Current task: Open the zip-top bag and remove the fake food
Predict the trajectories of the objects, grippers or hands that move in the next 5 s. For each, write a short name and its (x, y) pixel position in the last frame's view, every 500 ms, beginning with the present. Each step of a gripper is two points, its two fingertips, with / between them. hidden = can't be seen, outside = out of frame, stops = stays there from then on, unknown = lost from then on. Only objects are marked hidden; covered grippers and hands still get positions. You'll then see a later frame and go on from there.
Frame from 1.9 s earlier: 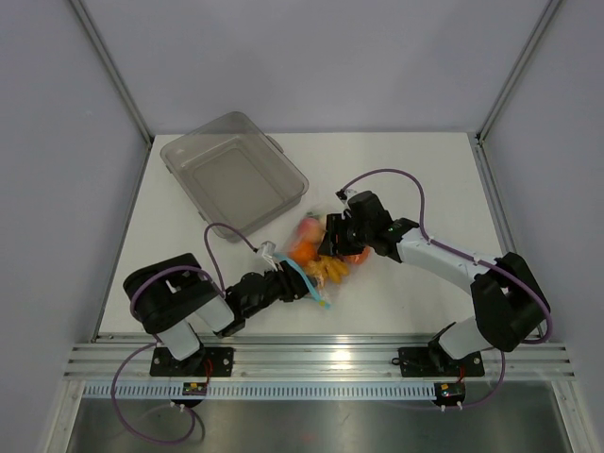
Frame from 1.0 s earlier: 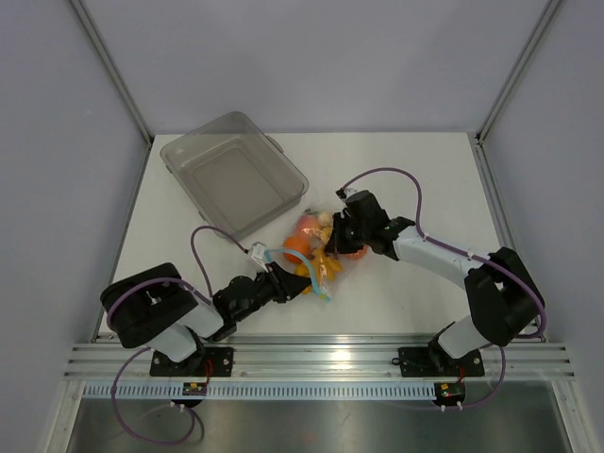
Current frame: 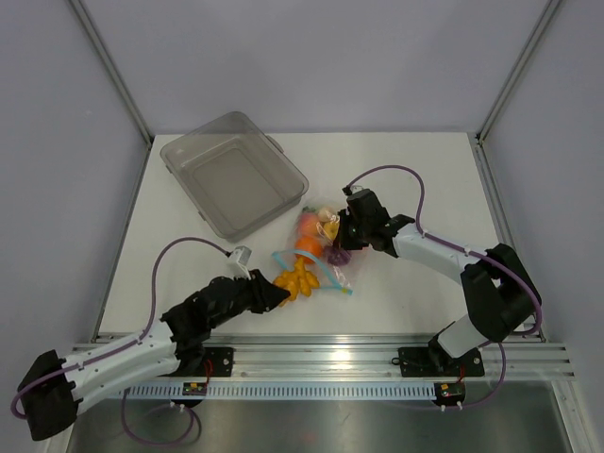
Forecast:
yellow-orange fake ginger root: (294, 281) (288, 283) (289, 260) (275, 215) (272, 183) (270, 175) (271, 193) stops
robot's left gripper: (283, 291)/(288, 292) (276, 293)/(281, 294) (277, 273)/(281, 274) (265, 228)/(269, 226) (264, 193)/(268, 190) (261, 184)/(265, 180) (257, 187)/(271, 173) (257, 195)/(271, 180) (266, 215)/(281, 205) (261, 229)/(278, 224) (261, 234)/(278, 230)
robot's right gripper: (336, 244)/(336, 244) (336, 244)/(336, 244) (335, 244)/(335, 244) (335, 244)/(336, 244) (326, 237)/(348, 237) (328, 234)/(355, 235) (328, 234)/(355, 235) (328, 235)/(355, 236) (336, 230)/(366, 231) (354, 215)/(384, 220) (348, 209)/(376, 218)

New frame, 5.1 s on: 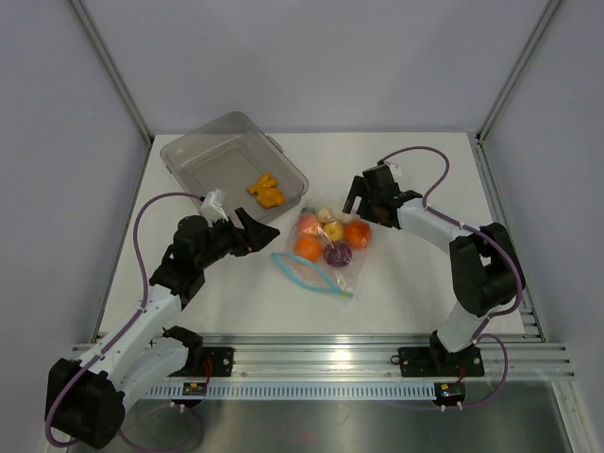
clear zip-top bag with blue zipper: (324, 246) (322, 248) (329, 248) (338, 245) (338, 245) (338, 245) (338, 245) (339, 245) (340, 244) (340, 242) (338, 239)
fake orange: (309, 249) (306, 251) (312, 247) (321, 241) stops
pink fake peach: (309, 226) (304, 227) (312, 224) (329, 219) (329, 219) (329, 219) (329, 219) (330, 219) (330, 219) (328, 218) (325, 217)
yellow fake lemon: (333, 230) (328, 234) (335, 233) (348, 233) (348, 233) (348, 233) (348, 233) (348, 233) (349, 233) (346, 232) (343, 229)
red-orange fake tomato: (358, 234) (353, 235) (359, 238) (372, 242) (372, 242) (372, 242) (372, 242) (373, 241) (372, 240) (371, 237) (367, 235)
white fake radish with green leaves: (326, 213) (326, 215) (335, 213) (356, 214) (356, 214) (356, 214) (356, 214) (356, 214) (355, 214) (351, 212) (346, 210)
small beige fake garlic: (325, 215) (320, 217) (330, 216) (347, 215) (347, 215) (347, 215) (347, 215) (347, 215) (347, 215) (345, 214) (342, 213)
robot's left gripper: (261, 234)/(278, 230) (261, 236)/(278, 232) (273, 241)/(291, 240) (280, 251)/(299, 253) (276, 263)/(298, 267) (280, 273)/(303, 277) (288, 267)/(311, 272) (288, 257)/(313, 264) (294, 252)/(319, 262) (299, 246)/(324, 259) (301, 238)/(328, 252)
robot's right gripper: (348, 209)/(375, 218) (359, 216)/(361, 216) (371, 219)/(371, 219) (389, 227)/(389, 227) (386, 219)/(396, 228) (380, 214)/(401, 230) (371, 206)/(394, 220) (357, 200)/(382, 211) (345, 203)/(371, 211) (335, 202)/(361, 208) (329, 202)/(355, 207)

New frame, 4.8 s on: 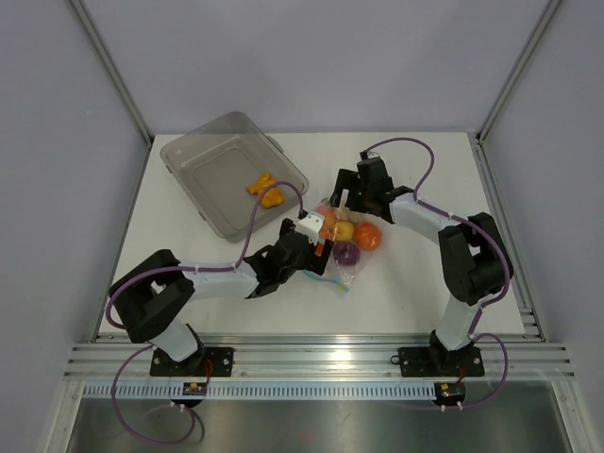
clear zip-top bag with blue zipper: (338, 241) (338, 237) (339, 237) (340, 238) (344, 238) (352, 237) (356, 237) (353, 239) stops
fake orange: (321, 241) (323, 239) (323, 239) (323, 240) (322, 240) (315, 239) (302, 229) (278, 202) (255, 175) (251, 192) (251, 194)
pink fake peach: (326, 217) (324, 216) (325, 216) (327, 216) (330, 216) (339, 215) (345, 214) stops
yellow fake lemon: (343, 230) (341, 227) (341, 230) (341, 233) (345, 236) (352, 234) stops
purple fake onion: (346, 253) (347, 250) (350, 252) (353, 254) (357, 255) (360, 256) stops
red-orange fake tomato: (368, 236) (364, 232) (365, 232) (365, 231) (368, 232) (377, 235) (382, 238) stops
white fake radish with green leaves: (347, 210) (343, 208) (344, 207) (345, 207) (350, 207) (361, 207) (368, 207) stops
small beige fake garlic: (343, 213) (340, 211) (341, 215) (343, 218) (347, 220) (358, 220) (364, 220) stops
robot's left gripper: (300, 239)/(327, 253) (305, 233)/(333, 247) (306, 233)/(332, 244) (311, 236)/(333, 248) (314, 238)/(336, 251) (309, 243)/(331, 256) (289, 231)/(313, 241) (263, 195)/(289, 197) (244, 181)/(269, 177) (237, 192)/(261, 187) (236, 194)/(261, 189)
robot's right gripper: (331, 202)/(357, 207) (326, 201)/(350, 206) (324, 202)/(347, 206) (331, 206)/(344, 209) (345, 209)/(351, 211) (366, 210)/(372, 212) (367, 209)/(376, 213) (365, 207)/(380, 214) (365, 207)/(384, 217) stops

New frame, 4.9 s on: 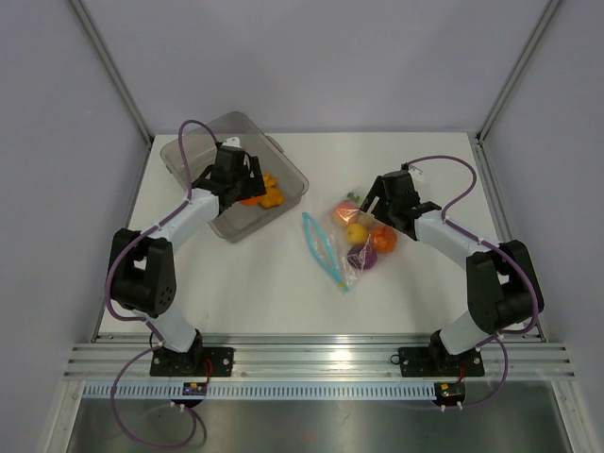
fake orange: (250, 193) (261, 201) (263, 205) (261, 207) stops
robot's left gripper: (236, 193)/(261, 188) (232, 200)/(261, 193) (248, 213)/(276, 207) (279, 240)/(305, 241) (285, 242)/(310, 244) (292, 247)/(316, 251) (305, 243)/(329, 251) (312, 242)/(336, 252) (309, 241)/(334, 251) (313, 241)/(338, 254) (315, 238)/(339, 251)
robot's right gripper: (364, 206)/(387, 218) (363, 205)/(389, 218) (364, 205)/(388, 218) (365, 206)/(382, 216) (364, 207)/(377, 214) (365, 209)/(373, 213) (366, 210)/(368, 211) stops

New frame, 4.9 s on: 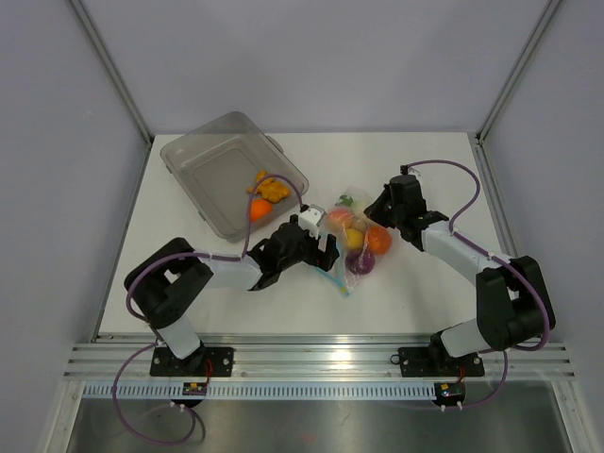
purple fake onion: (360, 261) (360, 261) (360, 261) (359, 261) (358, 261) (358, 261) (354, 261) (351, 260) stops
robot's left gripper: (315, 238)/(340, 252) (306, 245)/(331, 256) (313, 243)/(336, 248) (325, 238)/(344, 242) (335, 240)/(336, 240) (329, 236)/(329, 236) (322, 230)/(322, 230) (321, 231)/(321, 231) (312, 228)/(312, 228) (300, 223)/(318, 224) (272, 236)/(290, 232)
robot's right gripper: (366, 211)/(366, 211) (366, 211)/(366, 211) (366, 211)/(366, 211) (366, 211)/(366, 211) (368, 211)/(368, 211) (374, 212)/(374, 212) (372, 208)/(383, 214) (371, 207)/(395, 218) (377, 213)/(400, 228) (379, 218)/(400, 240) (380, 218)/(398, 241)

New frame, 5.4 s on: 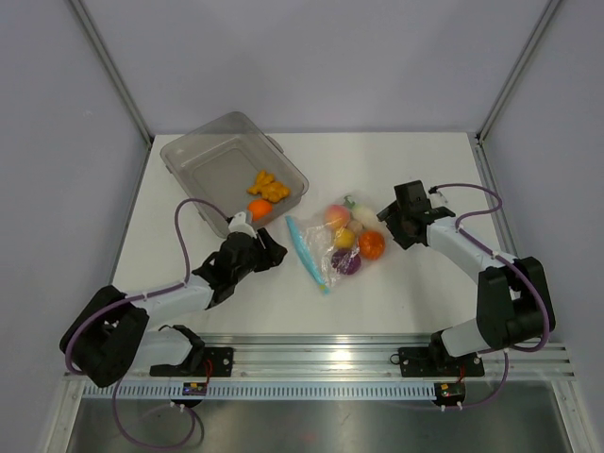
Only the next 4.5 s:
robot's left gripper: (272, 252)/(285, 249) (286, 251)/(298, 249) (298, 252)/(310, 252) (310, 245)/(326, 246) (314, 243)/(333, 244) (319, 251)/(336, 251) (321, 252)/(338, 252) stops
robot's right gripper: (382, 220)/(396, 238) (384, 223)/(393, 234) (385, 223)/(391, 231) (385, 226)/(387, 229) (386, 227)/(386, 227) (385, 227)/(385, 227) (385, 226)/(385, 226) (377, 218)/(384, 223) (367, 235)/(375, 241) (362, 244)/(371, 249)

